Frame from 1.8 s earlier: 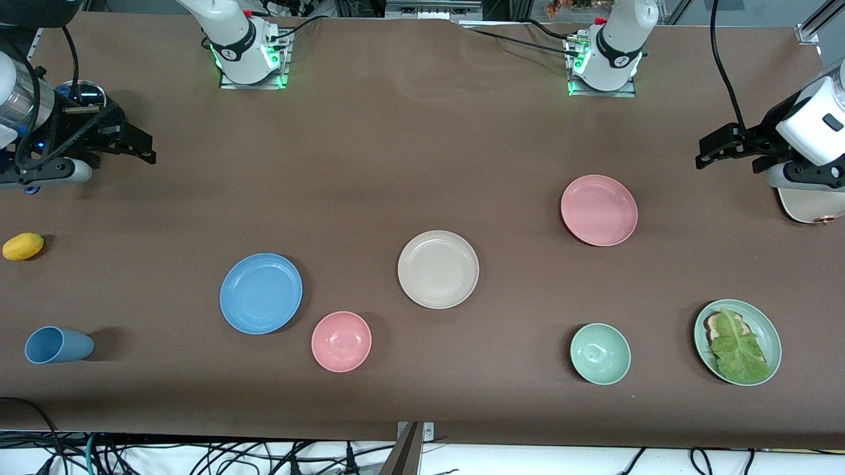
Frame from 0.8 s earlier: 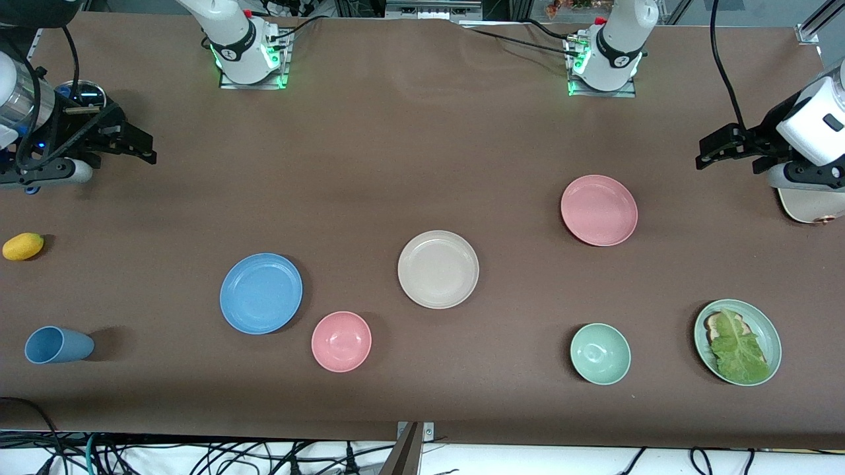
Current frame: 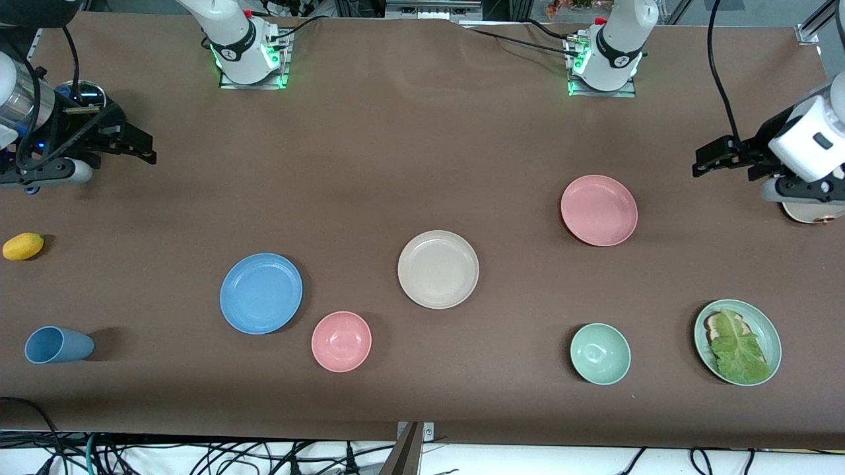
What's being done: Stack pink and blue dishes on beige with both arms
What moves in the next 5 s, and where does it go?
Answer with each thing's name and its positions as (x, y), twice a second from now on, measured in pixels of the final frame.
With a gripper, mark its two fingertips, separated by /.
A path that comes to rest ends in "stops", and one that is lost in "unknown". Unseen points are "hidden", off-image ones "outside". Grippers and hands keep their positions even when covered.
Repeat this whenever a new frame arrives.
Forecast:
pink plate: (599, 210) (599, 210) (599, 210) (599, 210) (599, 210) (599, 210) (599, 210) (599, 210) (596, 210) (593, 210) (569, 217)
robot's left gripper: (695, 171)/(746, 174) (659, 211)/(703, 213) (624, 220)/(664, 224) (641, 222)/(673, 228) (636, 211)/(665, 220) (629, 204)/(657, 212) (628, 203)/(655, 210) (621, 209)/(647, 214) (618, 212)/(633, 215) (624, 212)/(625, 213) (628, 217)/(629, 217)
robot's right gripper: (101, 164)/(152, 160) (101, 164)/(152, 160) (101, 164)/(152, 160) (101, 165)/(151, 161) (111, 179)/(160, 175) (123, 191)/(169, 188) (122, 195)/(168, 191) (125, 215)/(171, 212) (149, 251)/(191, 248) (183, 284)/(222, 280) (185, 290)/(223, 287)

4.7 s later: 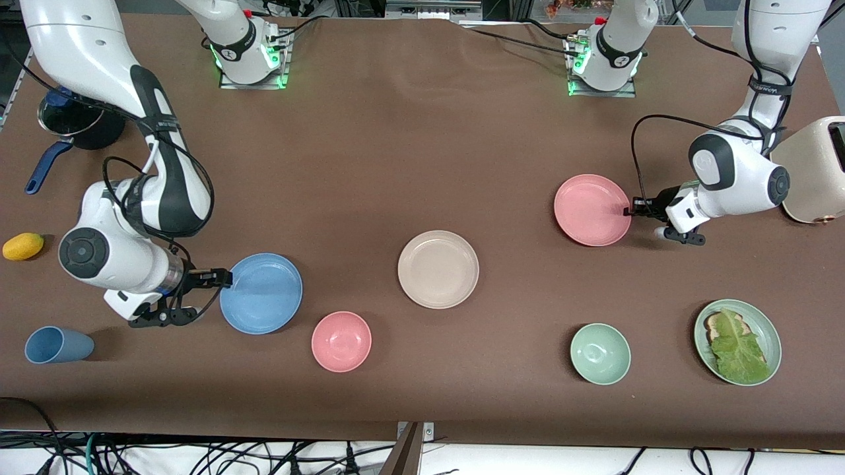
pink plate: (593, 210) (557, 220) (522, 230) (474, 245) (446, 255) (443, 260) (440, 266) stops
blue plate: (261, 293) (261, 293) (261, 293) (261, 293) (258, 293) (257, 293) (257, 291) (264, 286) (288, 269) (369, 260) (419, 262)
robot's left gripper: (625, 213)/(626, 213) (625, 222)/(627, 223) (569, 229)/(571, 229) (507, 239)/(509, 239) (476, 242)/(478, 241) (478, 248)/(480, 247) (474, 253)/(482, 251) (470, 255)/(489, 252) (515, 237)/(552, 236) (595, 239)/(636, 245) (659, 231)/(702, 240)
robot's right gripper: (187, 288)/(226, 284) (186, 288)/(223, 285) (188, 290)/(222, 287) (196, 292)/(224, 290) (208, 291)/(222, 290) (215, 291)/(224, 290) (219, 291)/(221, 290) (218, 289)/(220, 289) (236, 273)/(239, 273) (330, 250)/(332, 250) (383, 252)/(385, 252)

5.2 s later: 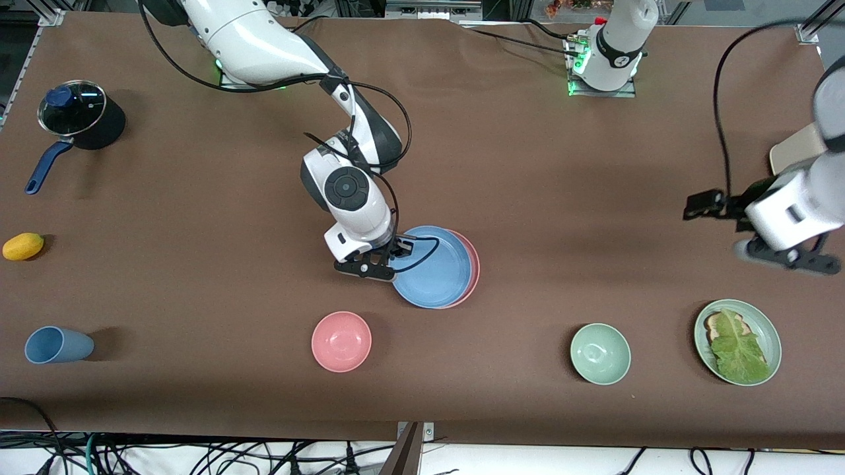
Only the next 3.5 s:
robot's left gripper: (687, 214)/(735, 225) (733, 195)/(788, 206) (740, 205)/(788, 214) (710, 165)/(768, 172) (713, 150)/(768, 156) (712, 152)/(767, 158) (707, 161)/(760, 166) (704, 164)/(757, 168)
robot's right gripper: (389, 256)/(391, 256) (399, 260)/(401, 260) (392, 260)/(408, 264) (350, 262)/(385, 268) (268, 257)/(311, 260) (185, 222)/(233, 222) (108, 188)/(156, 188) (96, 157)/(146, 155)

